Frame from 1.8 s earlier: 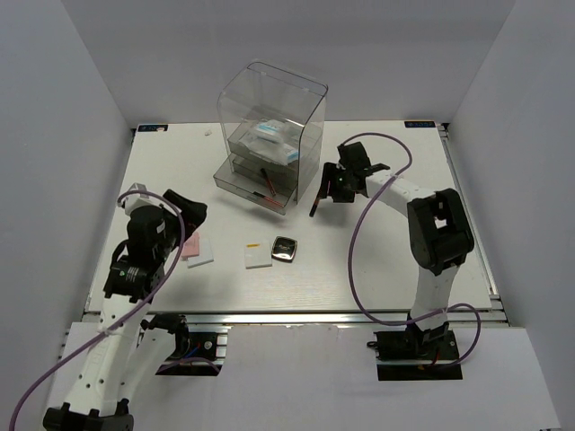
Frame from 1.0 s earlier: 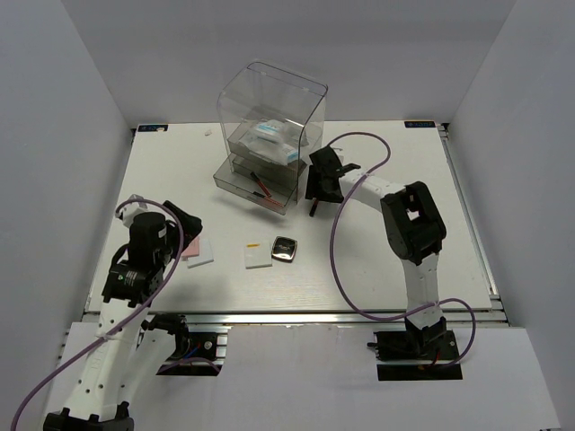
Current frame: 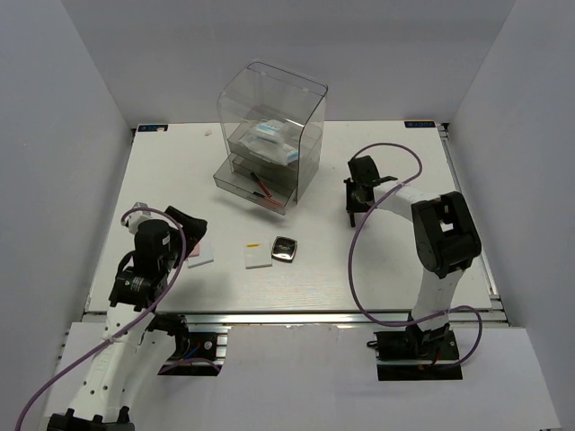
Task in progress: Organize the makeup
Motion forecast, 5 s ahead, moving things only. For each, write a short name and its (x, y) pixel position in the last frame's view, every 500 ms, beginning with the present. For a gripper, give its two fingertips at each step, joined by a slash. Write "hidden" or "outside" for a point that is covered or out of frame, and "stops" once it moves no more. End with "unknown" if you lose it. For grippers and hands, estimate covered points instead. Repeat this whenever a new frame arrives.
red lip gloss with black cap: (351, 214) (348, 213) (304, 196) (262, 180) (262, 180) (264, 183) (266, 187) (266, 188) hidden hidden hidden
clear upper drawer: (256, 183) (256, 183) (256, 183) (256, 183) (256, 183) (256, 183) (256, 183) (257, 182) (262, 175) (267, 168) (271, 163)
robot's left gripper: (185, 243)/(203, 221) (194, 239)/(210, 219) (202, 238)/(217, 219) (205, 238)/(218, 219) (207, 239)/(218, 220) (228, 227)/(229, 226) (240, 215)/(240, 215) (247, 196)/(247, 196) (254, 179)/(254, 179) (260, 176)/(261, 175) (261, 172)/(263, 169)
robot's right gripper: (351, 210)/(353, 210) (345, 211)/(347, 210) (292, 214)/(293, 212) (260, 179)/(261, 177) (262, 181)/(267, 172) (260, 187)/(260, 187) (265, 167)/(274, 140) (295, 154)/(310, 131) (310, 154)/(326, 134) (315, 158)/(332, 138) (320, 160)/(337, 140)

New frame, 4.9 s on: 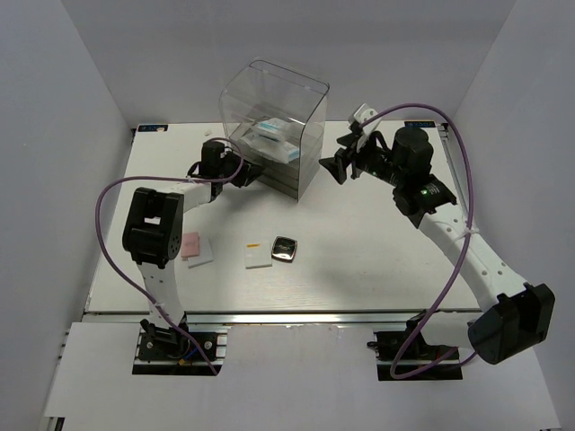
clear lower drawer: (272, 172) (272, 172) (272, 172) (272, 172) (272, 172) (271, 174) (264, 185) (260, 190) stops
robot's left gripper: (261, 172)/(263, 169) (256, 183)/(261, 174) (259, 183)/(262, 174) (260, 180)/(262, 173) (261, 176)/(261, 174) (260, 177)/(260, 177) (251, 196)/(251, 196) (245, 208)/(248, 200) (230, 203)/(240, 188) (184, 210)/(205, 193) (173, 237)/(196, 221)
robot's right gripper: (320, 159)/(337, 140) (327, 171)/(339, 156) (338, 183)/(339, 182) (341, 184)/(342, 183) (341, 185)/(342, 184) (341, 187)/(343, 185) (340, 195)/(343, 192) (335, 209)/(343, 198) (316, 247)/(324, 224) (298, 256)/(305, 230) (284, 255)/(294, 231)

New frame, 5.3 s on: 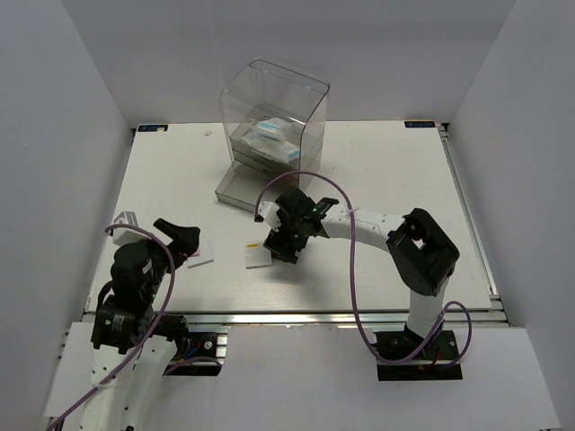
black square compact: (284, 249) (284, 249) (284, 241) (269, 216) (258, 199) (262, 200) (267, 200) stops
robot's left gripper: (175, 244)/(196, 228) (181, 249)/(201, 232) (189, 252)/(209, 235) (199, 252)/(217, 236) (201, 252)/(218, 236) (203, 255)/(220, 239) (204, 258)/(221, 241) (189, 244)/(207, 231) (174, 248)/(203, 238) (175, 245)/(203, 240) (179, 250)/(202, 246)
robot's right gripper: (284, 259)/(293, 236) (285, 261)/(292, 242) (293, 265)/(298, 244) (256, 206)/(266, 185) (261, 202)/(273, 184) (264, 201)/(276, 183) (263, 207)/(277, 185) (274, 217)/(281, 190) (293, 235)/(300, 210) (296, 230)/(303, 205) (298, 228)/(305, 204)

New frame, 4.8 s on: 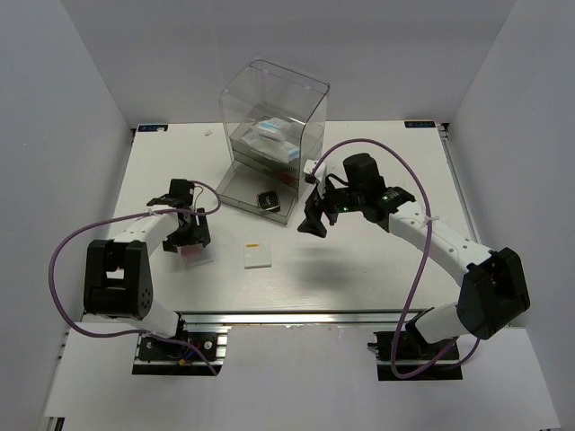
pink palette: (190, 245) (202, 217) (214, 190) (232, 173) (240, 180) (245, 188) stops
robot's left gripper: (177, 250)/(202, 245) (183, 249)/(200, 245) (195, 217)/(210, 210) (236, 177)/(250, 170) (232, 185)/(249, 177) (232, 180)/(248, 173) (181, 209)/(207, 194) (173, 240)/(198, 222) (174, 245)/(198, 226) (177, 252)/(200, 232) (178, 253)/(201, 233)
robot's right gripper: (297, 228)/(305, 204) (299, 227)/(307, 203) (300, 226)/(308, 202) (301, 226)/(310, 201) (304, 227)/(312, 202) (302, 242)/(306, 217) (268, 268)/(266, 241) (252, 268)/(253, 242) (257, 266)/(258, 240) stops

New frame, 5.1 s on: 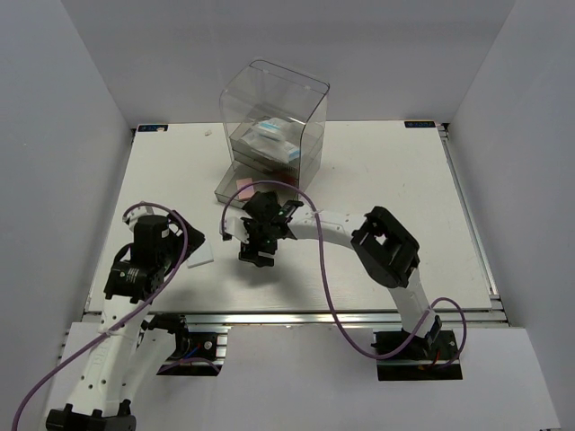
white palette with yellow label: (261, 251) (252, 232) (265, 186) (263, 190) (265, 187) (267, 186) stops
plain white palette: (199, 252) (199, 252) (199, 252) (199, 252) (199, 252) (199, 252) (204, 250) (206, 245) (224, 216) (241, 188) (235, 189)
robot's left gripper: (178, 254)/(201, 234) (179, 257)/(201, 237) (180, 259)/(202, 239) (183, 262)/(205, 242) (184, 269)/(210, 254) (185, 259)/(212, 250) (190, 253)/(215, 249) (195, 248)/(218, 242) (217, 198)/(237, 186) (233, 190)/(251, 178) (232, 183)/(253, 169)
robot's right gripper: (258, 265)/(258, 242) (247, 244)/(251, 220) (262, 191)/(274, 170) (263, 197)/(274, 177) (266, 213)/(270, 184) (275, 213)/(280, 186) (278, 210)/(285, 184) (286, 203)/(293, 179) (290, 202)/(299, 178) (297, 204)/(305, 180) (297, 203)/(305, 179)

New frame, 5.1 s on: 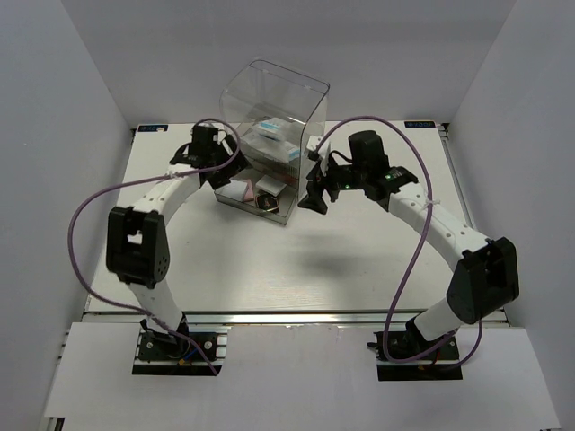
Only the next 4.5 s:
clear lower drawer: (258, 191) (258, 191) (258, 191) (258, 191) (266, 180) (271, 174) (274, 169) stops
black square compact: (267, 202) (267, 202) (267, 202) (267, 201) (274, 187) hidden hidden hidden hidden hidden
pink palette: (244, 189) (244, 189) (244, 189) (244, 189) (254, 177) hidden hidden hidden hidden hidden
plain white palette: (234, 189) (234, 189) (234, 189) (234, 189) (244, 176) hidden hidden hidden hidden hidden
robot's left gripper: (230, 180)/(250, 166) (222, 214)/(234, 198) (238, 225)/(239, 225) (250, 214)/(250, 214) (255, 200)/(258, 195) (260, 191)/(266, 180) (262, 189)/(268, 176) (259, 193)/(266, 180) (258, 191)/(266, 176) (236, 210)/(252, 191)
robot's right gripper: (298, 203)/(306, 178) (303, 174)/(315, 152) (330, 138)/(331, 137) (347, 141)/(347, 141) (348, 144)/(348, 144) (349, 145)/(349, 145) (351, 150)/(351, 150) (351, 152)/(351, 152) (351, 154)/(351, 154) (342, 181)/(361, 163)

